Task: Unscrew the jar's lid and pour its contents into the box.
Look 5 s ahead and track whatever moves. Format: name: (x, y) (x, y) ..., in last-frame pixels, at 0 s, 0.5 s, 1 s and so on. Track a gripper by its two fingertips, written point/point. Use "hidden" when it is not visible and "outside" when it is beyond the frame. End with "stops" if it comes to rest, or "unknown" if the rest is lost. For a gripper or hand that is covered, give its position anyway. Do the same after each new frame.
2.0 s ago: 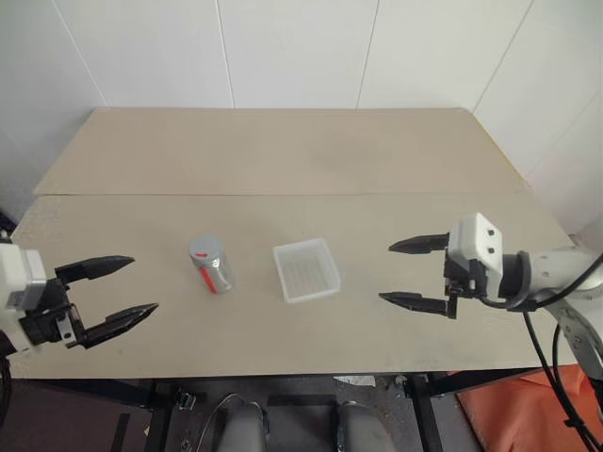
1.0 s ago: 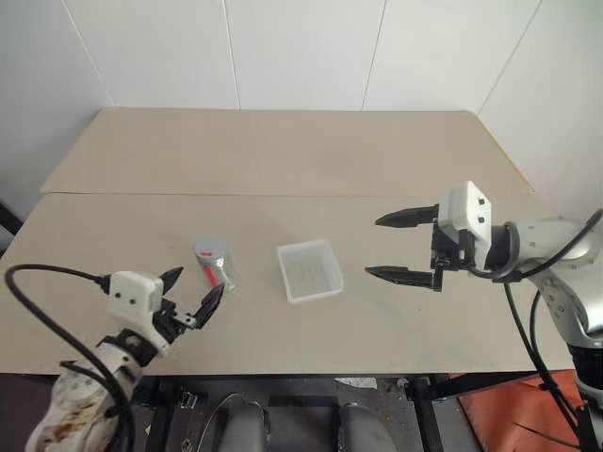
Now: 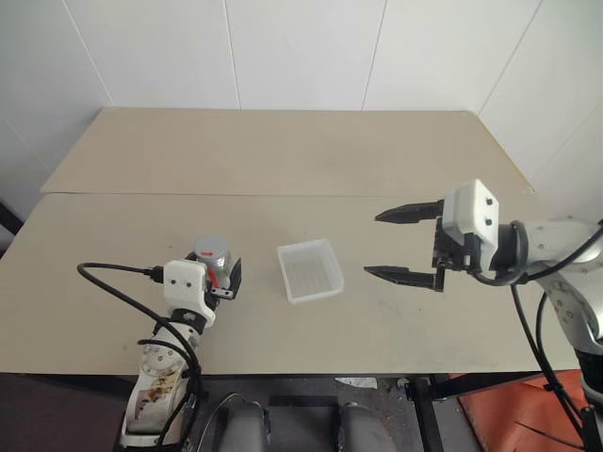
silver jar with red stripe: (217, 266) (221, 265) (237, 249) (264, 227) (275, 218) (271, 218) (282, 256) (265, 237) (263, 229) (260, 232) (241, 238)
gray lid with red mark: (212, 248) (217, 247) (233, 228) (260, 200) (270, 188) (267, 188) (281, 231) (262, 211) (258, 202) (256, 204) (236, 211)
left gripper: (201, 249)/(240, 257) (205, 250)/(237, 252) (230, 234)/(254, 244) (271, 211)/(284, 230) (286, 202)/(295, 225) (284, 202)/(292, 225) (298, 244)/(299, 273) (279, 223)/(285, 247) (275, 214)/(283, 237) (273, 216)/(280, 238) (255, 221)/(262, 246)
right gripper: (374, 218)/(364, 268) (376, 218)/(365, 268) (344, 199)/(330, 247) (292, 168)/(272, 213) (264, 162)/(243, 201) (256, 171)/(242, 201) (254, 217)/(274, 257) (268, 183)/(265, 231) (246, 173)/(225, 221) (246, 172)/(223, 217) (316, 157)/(291, 193)

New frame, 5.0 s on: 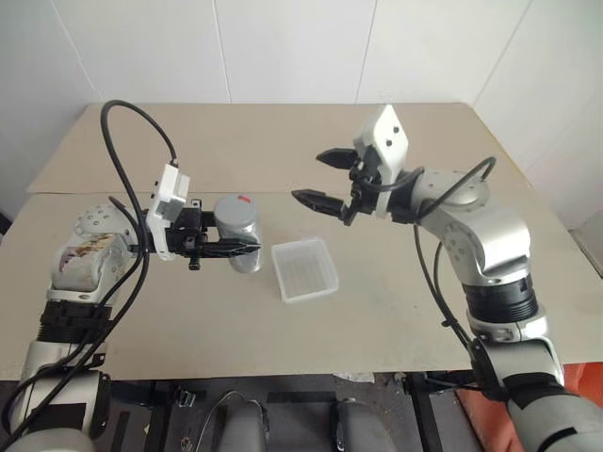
silver jar with red stripe: (241, 238) (260, 226) (269, 221) (264, 221) (255, 219) (256, 225) (258, 226) (259, 227) (259, 227) (258, 229) (255, 238)
gray lid with red mark: (236, 211) (255, 199) (264, 194) (258, 194) (250, 192) (251, 198) (253, 199) (254, 200) (254, 201) (253, 202) (306, 158)
left gripper: (255, 221)/(262, 246) (273, 210)/(281, 233) (283, 207)/(289, 230) (276, 207)/(282, 231) (269, 205)/(276, 228) (269, 210)/(276, 234) (271, 211)/(278, 234) (272, 212)/(279, 235) (272, 212)/(279, 236) (272, 214)/(279, 237) (268, 224)/(275, 247)
right gripper: (316, 157)/(291, 193) (285, 164)/(265, 213) (250, 159)/(228, 202) (255, 168)/(235, 211) (285, 164)/(264, 207) (290, 179)/(274, 224) (258, 175)/(240, 224) (250, 177)/(231, 222) (246, 179)/(228, 220) (242, 184)/(230, 217) (300, 142)/(282, 168)

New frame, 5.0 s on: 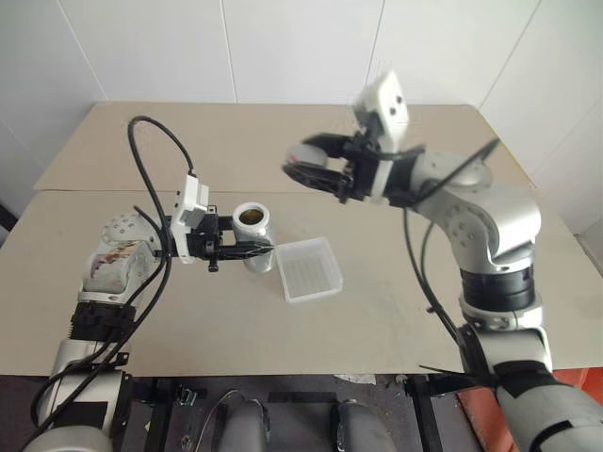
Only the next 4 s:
silver jar with red stripe: (255, 238) (255, 223) (258, 201) (312, 207) (289, 190) (266, 182) (256, 201) (246, 221) (240, 227)
gray lid with red mark: (306, 158) (385, 265) (390, 266) (397, 266) (397, 266) (396, 266) (394, 266) stops
left gripper: (268, 224)/(275, 247) (268, 209)/(276, 230) (271, 182)/(267, 201) (326, 207)/(334, 215) (302, 184)/(303, 191) (267, 163)/(278, 181) (252, 188)/(271, 202) (237, 212)/(265, 222) (224, 218)/(266, 235)
right gripper: (300, 142)/(282, 168) (382, 252)/(361, 265) (368, 223)/(347, 250) (363, 230)/(346, 257) (360, 225)/(342, 253) (356, 221)/(338, 250) (357, 219)/(339, 250) stops

